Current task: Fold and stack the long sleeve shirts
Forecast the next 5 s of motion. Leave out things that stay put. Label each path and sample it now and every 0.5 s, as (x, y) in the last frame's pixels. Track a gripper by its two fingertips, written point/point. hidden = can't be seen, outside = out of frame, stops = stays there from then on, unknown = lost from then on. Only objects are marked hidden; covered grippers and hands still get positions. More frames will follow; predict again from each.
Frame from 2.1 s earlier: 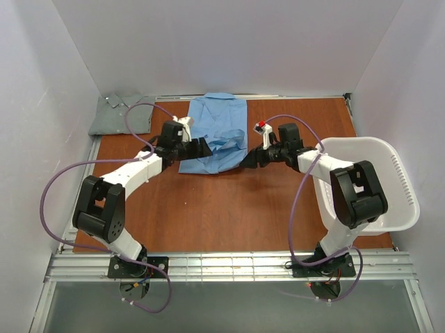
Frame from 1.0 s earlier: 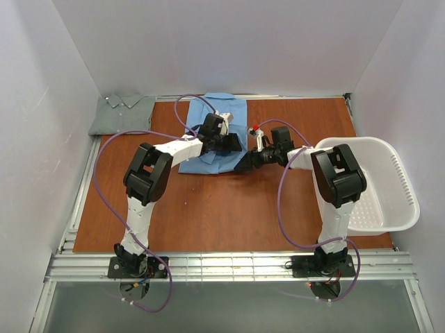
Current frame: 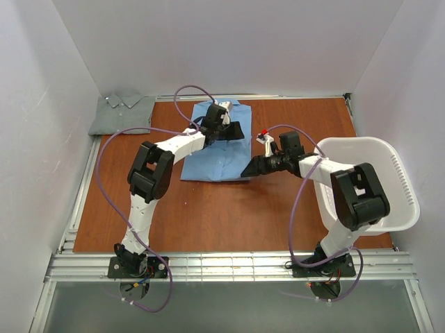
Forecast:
light blue long sleeve shirt: (218, 142) (218, 142) (218, 142) (218, 142) (217, 141) (213, 142) (211, 143) (211, 151) (208, 166) (206, 173) (204, 177)
robot's left gripper: (233, 142)/(245, 141) (212, 109)/(229, 106) (201, 169)/(211, 165) (192, 163)/(205, 156) (204, 142)/(211, 138) (191, 143)/(199, 136) (181, 157)/(193, 148) (186, 171)/(187, 170) (198, 219)/(208, 213) (173, 180)/(187, 169) (166, 174)/(174, 168)
robot's right gripper: (241, 175)/(247, 174) (242, 162)/(247, 162) (237, 169)/(240, 169) (243, 153)/(247, 153) (233, 138)/(236, 139) (244, 135)/(247, 136) (235, 160)/(239, 161) (234, 173)/(238, 174) (247, 178)/(252, 178) (218, 178)/(226, 172) (180, 182)/(185, 176)

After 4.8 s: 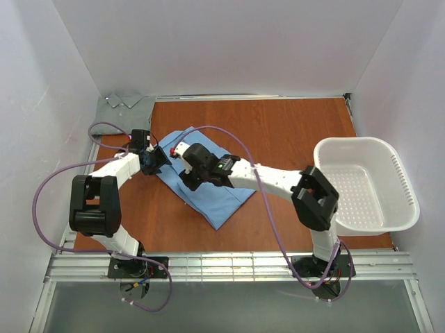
robot's left gripper: (166, 174)/(174, 168) (167, 174)/(174, 169) (167, 175)/(174, 170) (167, 175)/(174, 170) (167, 176)/(174, 171) (168, 176)/(174, 172) (162, 167)/(175, 158) (197, 186)/(204, 181) (195, 206)/(199, 203) (187, 201)/(191, 197) (172, 175)/(185, 166)
robot's right gripper: (185, 181)/(191, 176) (179, 186)/(185, 181) (177, 189)/(181, 185) (178, 189)/(178, 189) (177, 190)/(177, 190) (175, 188)/(175, 188) (180, 193)/(187, 186) (213, 206)/(217, 205) (202, 224)/(205, 224) (216, 228)/(218, 228) (233, 197)/(236, 198)

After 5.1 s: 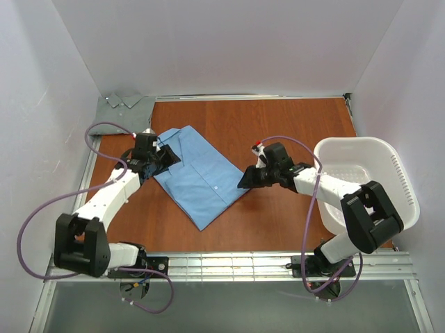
light blue long sleeve shirt: (197, 176) (197, 176) (188, 181) (188, 181) (187, 181) (187, 182) (189, 182) (190, 183) (195, 184) (202, 186) (212, 184)
robot's left gripper: (173, 171)/(183, 165) (172, 192)/(176, 189) (168, 208)/(178, 201) (193, 199)/(214, 201) (210, 222)/(222, 230) (211, 227)/(217, 233) (214, 227)/(214, 227) (225, 227)/(225, 227) (236, 225)/(236, 225) (244, 227)/(246, 228) (210, 180)/(229, 180)
robot's right gripper: (236, 186)/(239, 187) (239, 183)/(242, 184) (236, 160)/(240, 160) (250, 145)/(266, 142) (256, 170)/(276, 167) (256, 175)/(275, 173) (255, 180)/(273, 179) (242, 188)/(256, 195) (227, 192)/(239, 201) (228, 194)/(233, 197) (243, 181)/(243, 181)

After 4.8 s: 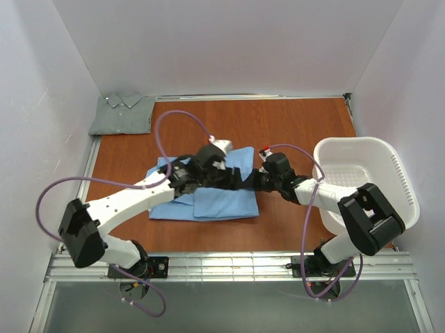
light blue long sleeve shirt: (207, 187) (224, 179) (240, 172) (235, 175) (229, 177) (223, 179) stops
robot's left gripper: (224, 190)/(244, 193) (175, 185)/(191, 179) (185, 191)/(192, 188) (196, 194)/(198, 193) (200, 197)/(200, 197) (200, 200)/(200, 200) (200, 201)/(200, 201) (200, 201)/(200, 201) (200, 202)/(200, 202) (199, 202)/(200, 202) (191, 177)/(197, 172)
robot's right gripper: (239, 185)/(239, 185) (262, 164)/(262, 164) (268, 152)/(268, 152) (264, 151)/(264, 151) (245, 155)/(245, 155) (224, 176)/(224, 176) (212, 190)/(217, 186) (208, 185)/(208, 185) (209, 186)/(209, 186) (205, 186)/(206, 186) (206, 176)/(211, 175)

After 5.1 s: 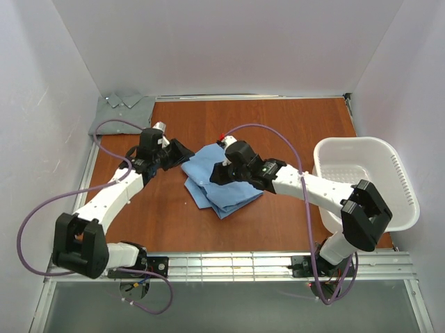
robot's left gripper: (194, 161)/(197, 159) (201, 174)/(202, 174) (201, 164)/(207, 158) (223, 161)/(226, 159) (219, 154)/(226, 150) (204, 158)/(209, 155) (201, 166)/(204, 164) (200, 168)/(203, 165) (198, 170)/(201, 168) (188, 158)/(198, 151) (214, 189)/(224, 185)
robot's right gripper: (208, 179)/(212, 178) (212, 212)/(215, 212) (218, 189)/(221, 188) (231, 198)/(234, 198) (237, 194)/(240, 194) (216, 154)/(219, 155) (223, 163)/(226, 164) (203, 144)/(206, 145) (214, 144)/(217, 145) (224, 136)/(228, 137) (240, 170)/(243, 170)

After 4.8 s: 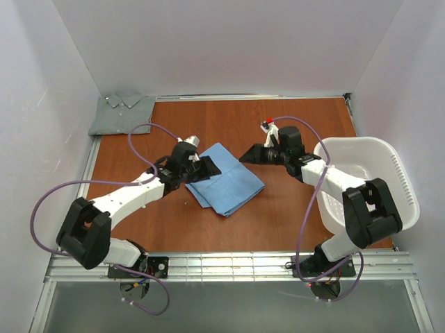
light blue long sleeve shirt: (222, 180) (220, 175) (219, 173) (216, 174) (216, 174) (218, 175) (219, 175) (218, 175) (218, 175) (209, 178) (208, 179)
robot's left gripper: (213, 180)/(222, 177) (208, 192)/(216, 188) (212, 181)/(218, 179) (212, 209)/(214, 208) (208, 209)/(210, 208) (200, 209)/(202, 207) (194, 146)/(196, 144) (191, 157)/(193, 156) (190, 152)/(206, 143) (189, 185)/(206, 180) (199, 186)/(219, 190)
robot's right gripper: (238, 159)/(241, 159) (238, 189)/(241, 189) (222, 185)/(224, 185) (222, 198)/(224, 199) (233, 193)/(235, 193) (241, 191)/(243, 192) (232, 174)/(234, 174) (235, 183)/(237, 183) (244, 172)/(248, 171) (231, 203)/(234, 202) (226, 186)/(236, 186)

